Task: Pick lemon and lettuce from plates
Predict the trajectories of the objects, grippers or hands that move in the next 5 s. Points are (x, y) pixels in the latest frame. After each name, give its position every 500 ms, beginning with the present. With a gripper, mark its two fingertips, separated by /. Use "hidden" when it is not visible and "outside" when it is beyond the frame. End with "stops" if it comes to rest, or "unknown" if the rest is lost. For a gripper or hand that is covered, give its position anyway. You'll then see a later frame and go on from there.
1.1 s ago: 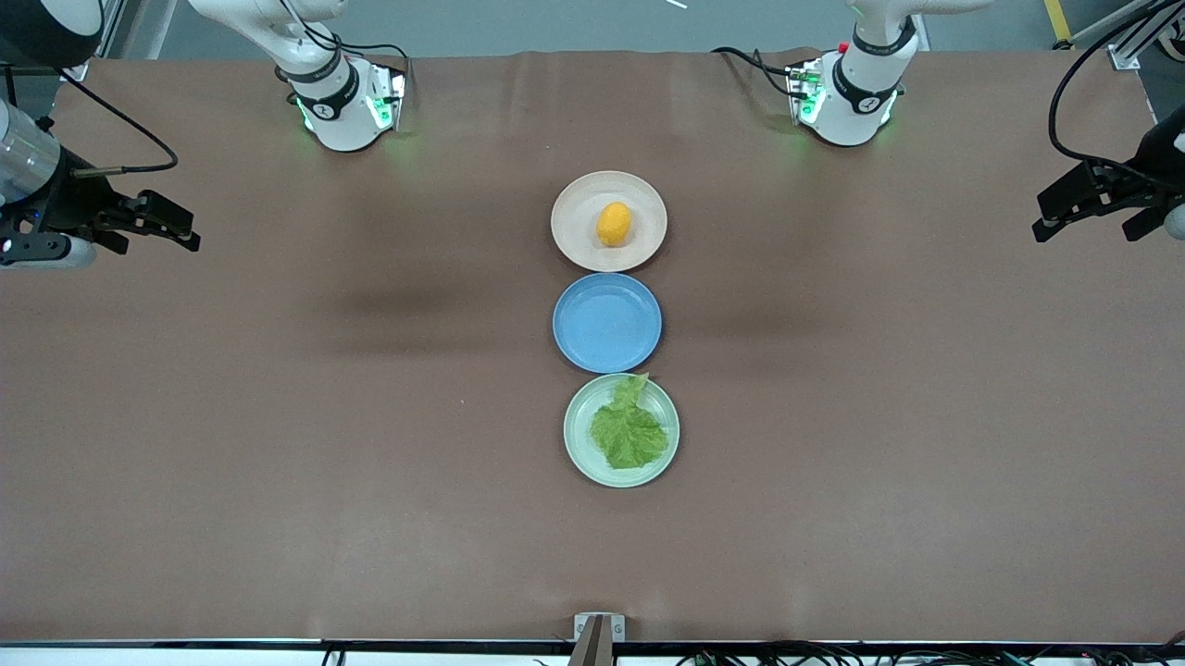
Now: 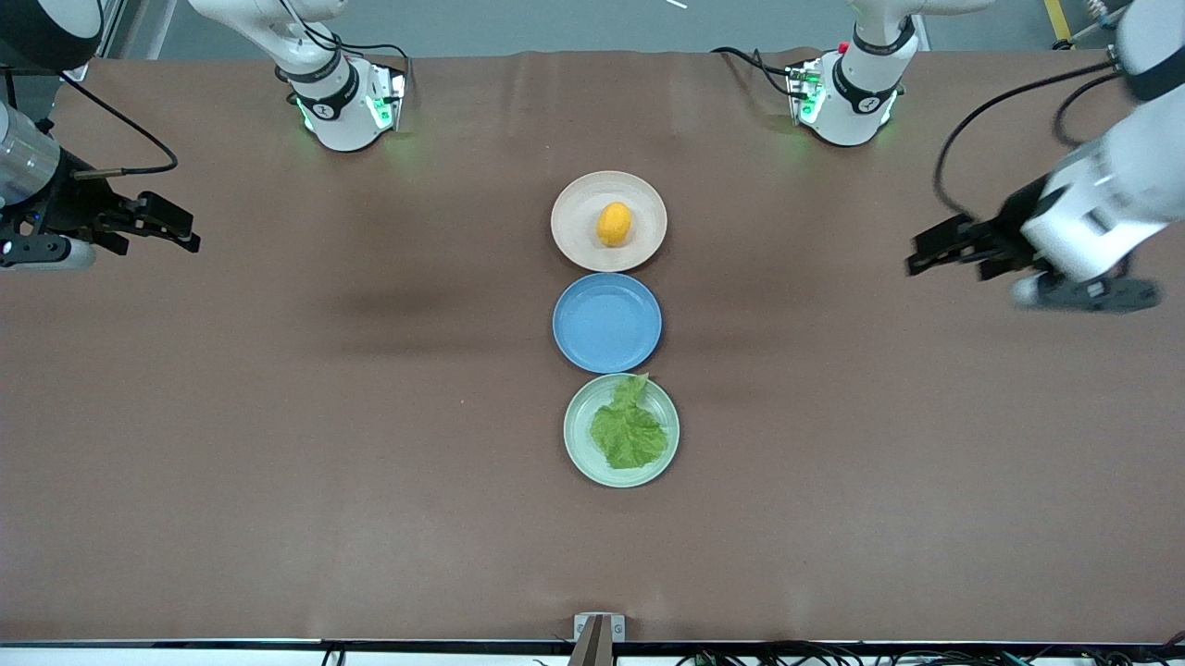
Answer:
yellow lemon: (613, 224) (613, 224) (613, 224) (613, 224) (613, 224) (613, 224) (612, 225) (599, 236) (562, 265) (452, 313) (356, 347)
green lettuce leaf: (629, 427) (629, 427) (629, 427) (629, 427) (629, 427) (629, 427) (630, 428) (634, 431) (655, 431) (748, 404) (800, 373)
robot's left gripper: (905, 272)/(971, 275) (721, 360)/(774, 344) (640, 407)/(683, 383) (629, 429)/(665, 402) (623, 426)/(653, 401) (628, 424)/(649, 406) (636, 419)/(638, 418) (633, 425)/(634, 424) (652, 428)/(653, 427) (773, 392)/(774, 391) (804, 361)/(805, 360)
robot's right gripper: (130, 249)/(195, 247) (142, 260)/(205, 258) (248, 283)/(305, 290) (436, 235)/(488, 251) (543, 210)/(590, 224) (575, 220)/(616, 235) (589, 217)/(630, 232) (594, 223)/(626, 234) (557, 258)/(587, 271) (415, 329)/(450, 335) (341, 349)/(375, 349)

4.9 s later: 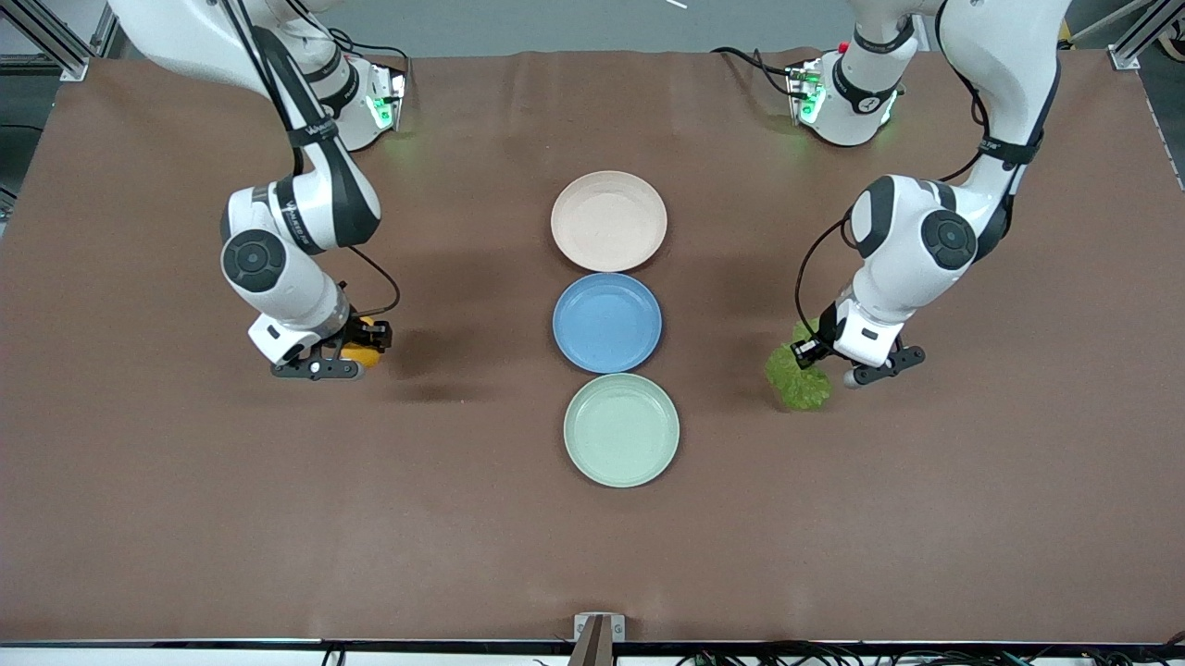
yellow lemon: (361, 346) (328, 360) (321, 369) (330, 369) stops
green lettuce leaf: (798, 374) (818, 365) stops
robot's left gripper: (803, 362)/(804, 362) (830, 351)/(831, 350) (841, 348)/(846, 347) (842, 360)/(881, 358) (905, 322)/(957, 319) (1003, 261)/(1071, 259) (1052, 238)/(1131, 236) stops
robot's right gripper: (345, 348)/(379, 348) (305, 361)/(338, 357) (306, 371)/(338, 364) (315, 372)/(346, 364) (307, 372)/(354, 360) (251, 366)/(304, 355) (162, 337)/(225, 326) (141, 338)/(206, 329) (129, 332)/(195, 323) (120, 299)/(188, 292) (113, 279)/(181, 273)

